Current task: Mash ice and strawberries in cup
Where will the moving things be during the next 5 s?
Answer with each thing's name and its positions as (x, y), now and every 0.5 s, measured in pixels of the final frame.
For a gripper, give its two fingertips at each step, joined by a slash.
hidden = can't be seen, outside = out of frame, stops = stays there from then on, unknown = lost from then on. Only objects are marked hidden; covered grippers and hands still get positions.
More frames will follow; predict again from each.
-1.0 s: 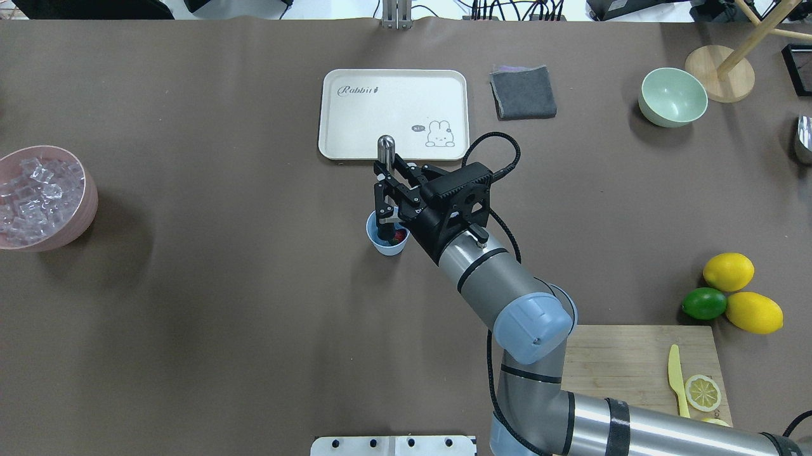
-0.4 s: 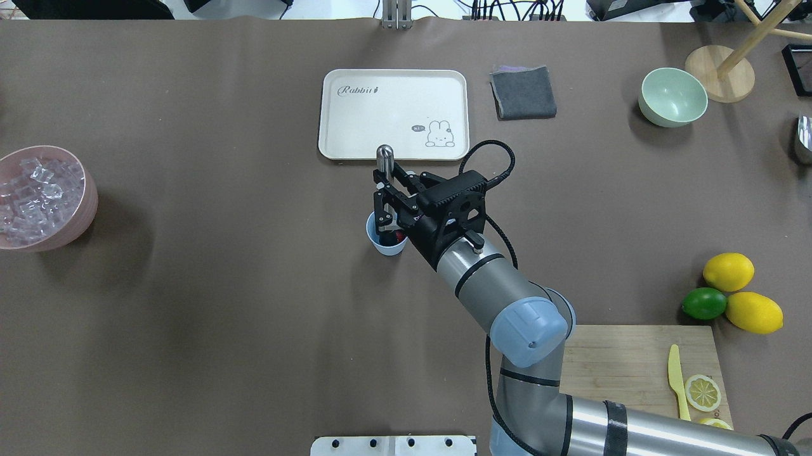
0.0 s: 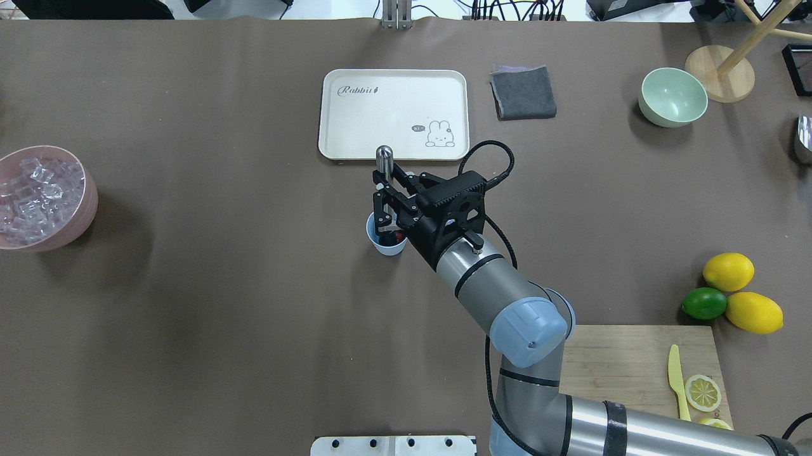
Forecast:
steel muddler with black tip: (386, 196) (378, 185) (383, 191) (386, 198) (385, 195) (387, 167) (452, 139) (561, 148) (620, 184) (647, 204) (655, 203)
robot's right gripper: (373, 175)/(388, 169) (364, 158)/(380, 151) (370, 168)/(385, 161) (373, 178)/(387, 172) (372, 178)/(387, 172) (369, 138)/(386, 131) (437, 102)/(453, 97) (546, 113)/(560, 110) (604, 158)/(618, 157) (629, 181)/(642, 180) (636, 180)/(649, 178)

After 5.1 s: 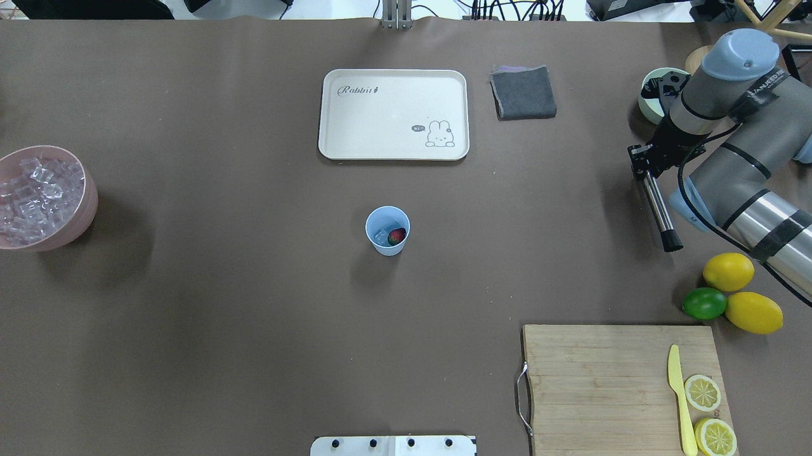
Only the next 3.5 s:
robot's right gripper: (637, 179)/(650, 177) (651, 161)/(685, 160) (743, 139)/(789, 137) outside outside outside stops

